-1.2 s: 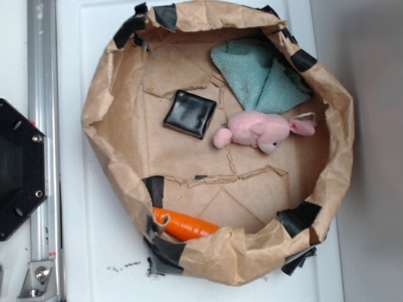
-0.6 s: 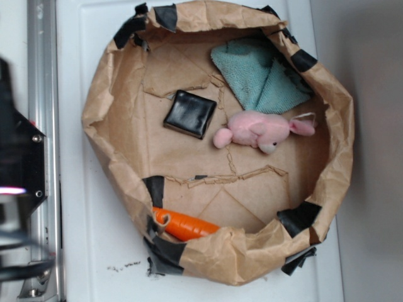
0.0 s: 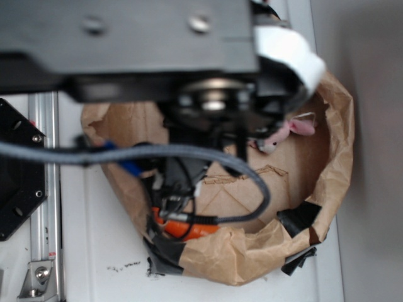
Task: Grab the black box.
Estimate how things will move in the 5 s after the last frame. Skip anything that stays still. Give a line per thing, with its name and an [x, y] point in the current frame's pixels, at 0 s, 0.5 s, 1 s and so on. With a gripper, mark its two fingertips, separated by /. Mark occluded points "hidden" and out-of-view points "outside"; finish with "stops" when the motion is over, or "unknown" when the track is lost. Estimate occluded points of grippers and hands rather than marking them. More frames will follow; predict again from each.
robot's right gripper: [198, 103]/[188, 182] [200, 79]/[177, 139] [189, 73]/[168, 134] [190, 73]/[170, 134] [210, 83]/[195, 139] [190, 79]/[174, 133] [187, 71]/[171, 125] [195, 68]/[181, 122] [208, 90]/[193, 142] [198, 142]/[180, 191] [196, 145]/[180, 189]

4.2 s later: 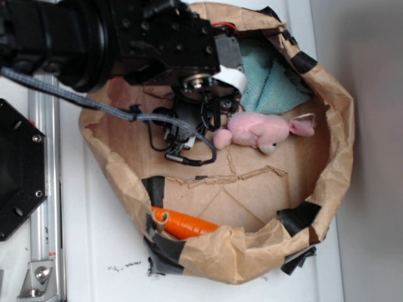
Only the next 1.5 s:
orange toy carrot: [192, 228] [194, 224] [196, 220] [199, 217]
robot's right gripper: [206, 107]/[190, 158] [197, 144]/[179, 193] [193, 145]/[179, 182] [189, 128]/[176, 166]

